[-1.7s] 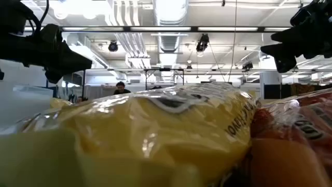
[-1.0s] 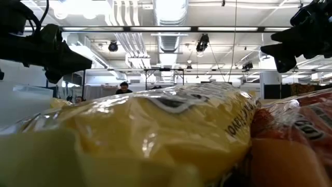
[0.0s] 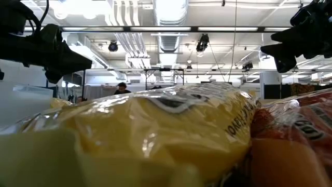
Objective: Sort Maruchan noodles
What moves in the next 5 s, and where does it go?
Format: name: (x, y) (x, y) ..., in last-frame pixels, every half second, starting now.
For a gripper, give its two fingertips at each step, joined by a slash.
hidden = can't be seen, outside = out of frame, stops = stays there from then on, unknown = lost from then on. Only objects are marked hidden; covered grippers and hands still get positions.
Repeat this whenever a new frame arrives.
robot's left gripper: (91, 67)/(92, 64) (91, 67)/(92, 64) (91, 67)/(92, 64) (91, 67)/(92, 64) (91, 67)/(92, 64) (91, 67)/(92, 64) (91, 66)/(92, 63) (91, 66)/(92, 62) (93, 53)/(93, 49) (95, 49)/(96, 46) (95, 59)/(95, 56)
robot's right gripper: (269, 56)/(260, 64) (269, 56)/(260, 64) (269, 56)/(260, 64) (269, 56)/(260, 64) (269, 56)/(260, 64) (269, 56)/(260, 64) (269, 56)/(260, 64) (269, 57)/(260, 64) (269, 56)/(260, 64) (266, 40)/(258, 48) (262, 22)/(255, 34)

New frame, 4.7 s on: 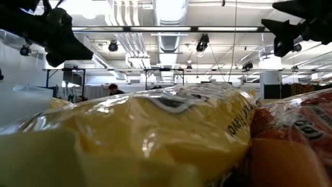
robot's left gripper: (92, 60)/(93, 57) (100, 58)/(101, 55) (114, 67)/(115, 63) (121, 77)/(122, 74) (126, 89)/(127, 85) (133, 98)/(134, 94) (134, 101)/(135, 92) (134, 103)/(136, 93) (134, 103)/(136, 93) (134, 104)/(137, 95) (142, 129)/(145, 122)
robot's right gripper: (266, 23)/(257, 35) (260, 23)/(254, 36) (257, 22)/(253, 35) (247, 25)/(245, 37) (234, 47)/(237, 59) (223, 59)/(227, 70) (206, 69)/(211, 81) (187, 84)/(192, 96) (186, 87)/(191, 99) (186, 96)/(193, 107) (188, 101)/(196, 113)

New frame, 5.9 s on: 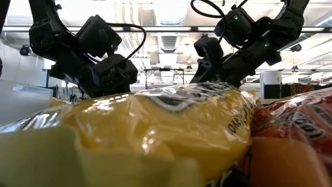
red and yellow noodle packet: hidden hidden hidden hidden hidden (167, 89) (166, 82) (167, 81) (167, 81) hidden hidden
robot's left gripper: (143, 126)/(145, 118) (147, 122)/(150, 114) (150, 118)/(153, 110) (156, 109)/(159, 101) (152, 94)/(153, 86) (143, 89)/(142, 80) (145, 90)/(144, 79) (148, 87)/(145, 73) (159, 86)/(153, 71) (162, 91)/(157, 75) (144, 100)/(141, 86)
robot's right gripper: (185, 97)/(195, 114) (168, 105)/(178, 119) (172, 104)/(181, 117) (175, 106)/(180, 115) (177, 108)/(178, 111) (175, 90)/(175, 92) (176, 86)/(174, 88) (174, 85)/(173, 86) (169, 77)/(168, 78) (172, 73)/(171, 76) (180, 75)/(179, 79)

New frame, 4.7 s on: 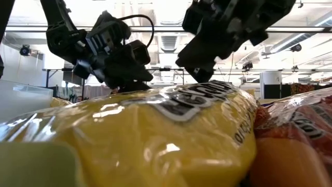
yellow Maruchan noodle packet: (147, 138) (147, 138) (143, 140) (138, 137) (134, 134) stops
red and yellow noodle packet: hidden hidden hidden hidden (166, 75) (149, 84) (142, 87) (139, 90) (152, 80) (172, 70) (160, 79)
robot's left gripper: (155, 94)/(151, 80) (133, 100)/(130, 83) (117, 101)/(116, 81) (137, 107)/(139, 82) (143, 103)/(151, 75) (147, 108)/(159, 80) (151, 116)/(162, 93) (153, 109)/(155, 104) (163, 76)/(164, 73) (165, 70)/(165, 68) (157, 82)/(157, 82)
robot's right gripper: (178, 63)/(177, 67) (181, 93)/(181, 98) (193, 126)/(193, 129) (206, 142)/(205, 143) (199, 139)/(199, 140) (195, 136)/(194, 136) (193, 131)/(192, 132) (203, 125)/(202, 126) (209, 118)/(208, 120) (217, 113)/(215, 114) (220, 108)/(220, 107)

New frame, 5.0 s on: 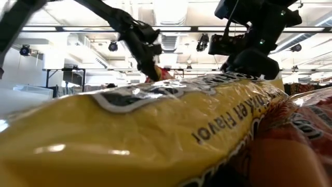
robot's left gripper: (157, 82)/(157, 82) (163, 91)/(163, 91) (157, 92)/(157, 92) (155, 98)/(155, 99) (158, 94)/(159, 95) (164, 87)/(167, 85) (135, 75)/(138, 71) (86, 81)/(88, 78) (78, 91)/(81, 94) (79, 99)/(84, 107) (78, 110)/(84, 120)
robot's right gripper: (220, 108)/(220, 107) (220, 106)/(220, 105) (219, 105)/(218, 104) (212, 101)/(212, 100) (212, 101)/(212, 100) (212, 101)/(212, 100) (212, 101)/(211, 100) stops

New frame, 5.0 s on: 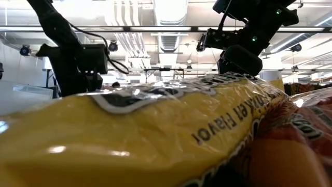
red and orange noodle packet: hidden hidden hidden (100, 81) (99, 66) (112, 65) (120, 74) (131, 60) (139, 48) (142, 41) (139, 38)
robot's left gripper: (78, 110)/(84, 120) (84, 115)/(85, 117) (94, 107)/(94, 107) (100, 88)/(100, 88) (97, 75)/(97, 75) (119, 63)/(119, 64) (124, 75)/(123, 76) (133, 59)/(133, 59) (135, 52)/(135, 53) (140, 43)/(140, 43) (136, 38)/(136, 39)
robot's right gripper: (210, 100)/(210, 99) (210, 100)/(210, 99) (210, 100)/(210, 99) (207, 98)/(207, 97) (197, 90)/(197, 90) (183, 73)/(185, 74) (177, 63)/(179, 66) (173, 60)/(175, 63) (168, 55)/(173, 67) (163, 39)/(166, 54) (165, 27)/(167, 44)

